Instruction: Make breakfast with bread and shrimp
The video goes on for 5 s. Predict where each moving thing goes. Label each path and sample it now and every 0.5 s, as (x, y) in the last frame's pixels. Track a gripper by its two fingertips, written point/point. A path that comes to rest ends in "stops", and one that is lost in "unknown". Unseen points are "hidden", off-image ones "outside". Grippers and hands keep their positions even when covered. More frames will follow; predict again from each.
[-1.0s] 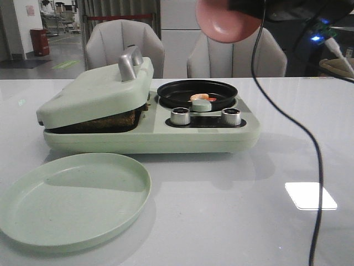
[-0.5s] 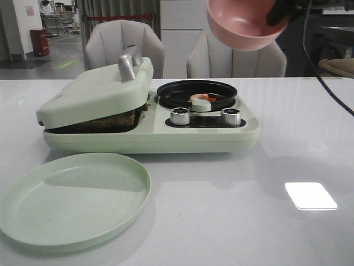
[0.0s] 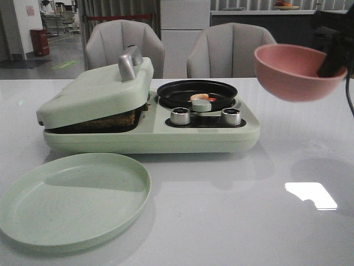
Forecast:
pink bowl: (300, 73) (306, 99) (312, 126) (316, 143) stops
robot's right gripper: (325, 76)/(335, 79) (349, 132)/outside outside outside outside outside stops

